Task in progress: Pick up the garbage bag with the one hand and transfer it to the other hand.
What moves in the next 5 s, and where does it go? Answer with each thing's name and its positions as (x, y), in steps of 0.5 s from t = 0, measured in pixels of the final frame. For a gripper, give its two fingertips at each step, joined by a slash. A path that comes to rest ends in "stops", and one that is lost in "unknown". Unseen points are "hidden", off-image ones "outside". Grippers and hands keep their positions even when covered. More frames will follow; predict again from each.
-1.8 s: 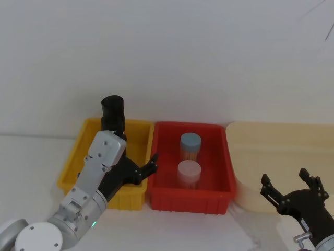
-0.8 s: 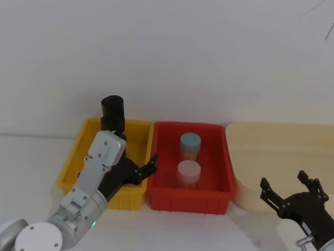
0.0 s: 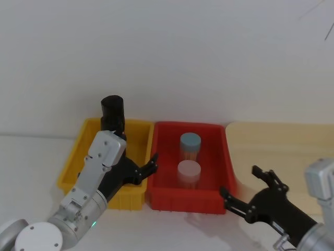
robot's right gripper: (223, 189)/(254, 169) (193, 186)/(219, 163) (181, 178)/(207, 156) (178, 180)/(202, 158) (175, 180)/(197, 157) (176, 178)/(192, 162) (176, 178)/(192, 162) (177, 177)/(192, 161) (175, 178)/(196, 157) (175, 177)/(195, 157) (177, 174)/(193, 159)

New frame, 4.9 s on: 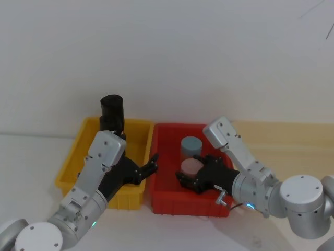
toothpick jar with pink lid: (192, 177) (195, 168) (226, 126) (270, 115) (280, 143) (264, 174) (255, 175) (258, 185) (262, 185) stops
robot's left gripper: (127, 133)/(158, 153) (127, 133)/(158, 153) (127, 133)/(158, 153) (127, 133)/(158, 153) (127, 133)/(158, 153) (127, 133)/(158, 153) (127, 133)/(158, 153) (127, 133)/(158, 153) (127, 133)/(158, 153) (131, 130)/(161, 151) (131, 139)/(162, 161)
robot's right gripper: (177, 175)/(193, 159) (181, 163)/(197, 148) (211, 120)/(230, 105) (261, 104)/(283, 91) (268, 133)/(289, 122) (256, 152)/(281, 139) (253, 157)/(281, 142) (265, 149)/(296, 136) (276, 143)/(308, 132) (280, 142)/(313, 131) (281, 141)/(314, 130)

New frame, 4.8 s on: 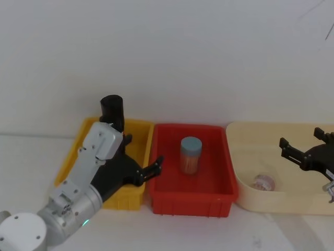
black garbage bag roll: (111, 150) (111, 150) (111, 150) (111, 150) (111, 150) (112, 149) (112, 145) (120, 132) (142, 111) (164, 91) (193, 88)
robot's left gripper: (133, 134)/(163, 155) (123, 144)/(154, 165) (94, 143)/(128, 160) (87, 136)/(119, 152) (95, 124)/(124, 140) (108, 122)/(131, 135) (115, 123)/(129, 131) (114, 102)/(126, 109) (125, 70)/(136, 76) (166, 61)/(177, 67) (201, 62)/(211, 69)

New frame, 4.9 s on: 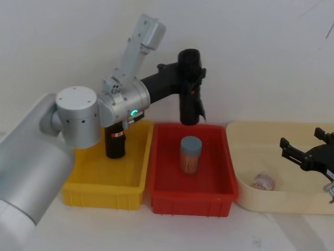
black garbage bag roll: (190, 87) (206, 89) (209, 90) (210, 90) (211, 90) (211, 90) (211, 90) (211, 90) (213, 89) (229, 89) (263, 99)
robot's left gripper: (196, 61)/(206, 68) (213, 64)/(222, 71) (218, 65)/(227, 72) (219, 65)/(228, 72) (219, 65)/(229, 72) (219, 65)/(229, 72) (219, 65)/(229, 72) (219, 65)/(229, 72) (218, 64)/(230, 73) (213, 61)/(236, 77) (212, 60)/(237, 78)
robot's right gripper: (281, 141)/(315, 130) (277, 141)/(309, 129) (248, 138)/(277, 123) (222, 134)/(249, 117) (211, 124)/(239, 109) (199, 118)/(226, 103) (192, 112)/(220, 98) (194, 106)/(214, 96) (197, 104)/(212, 96) (209, 103)/(225, 97) (247, 110)/(264, 106)

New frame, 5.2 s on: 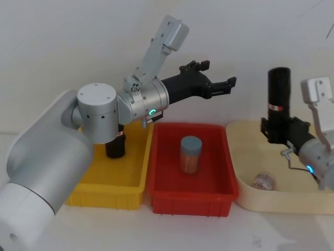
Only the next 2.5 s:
black garbage bag roll: (279, 106) (290, 146) (293, 151) stops
robot's right gripper: (264, 121)/(280, 116) (277, 137)/(301, 131) (279, 142)/(310, 135) (282, 141)/(314, 135) (290, 145)/(324, 140) (281, 160)/(313, 156)

